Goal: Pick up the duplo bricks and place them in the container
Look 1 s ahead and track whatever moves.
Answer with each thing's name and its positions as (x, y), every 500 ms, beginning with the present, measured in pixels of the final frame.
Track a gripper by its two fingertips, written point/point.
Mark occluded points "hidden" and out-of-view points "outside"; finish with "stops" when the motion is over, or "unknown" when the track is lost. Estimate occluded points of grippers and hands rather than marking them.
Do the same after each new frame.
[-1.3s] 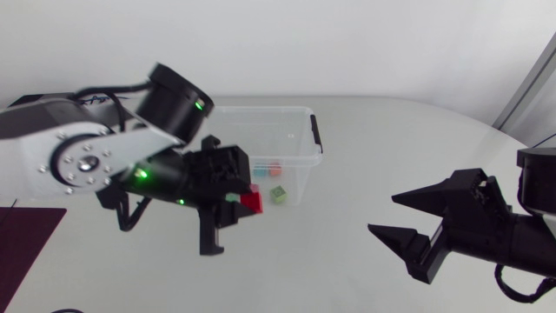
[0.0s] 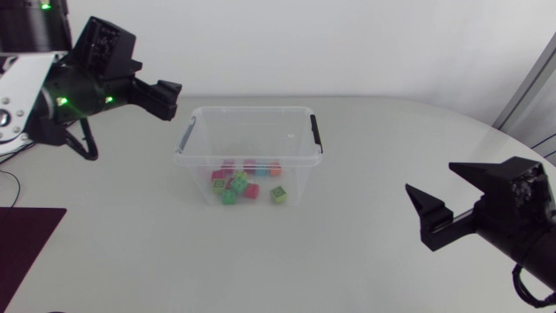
robot's left gripper: (143, 71)/(184, 94) (50, 96)/(108, 112) (45, 153)/(102, 161)
robot's right gripper: (401, 191)/(447, 169) (441, 200)/(497, 185) (440, 197)/(495, 189)

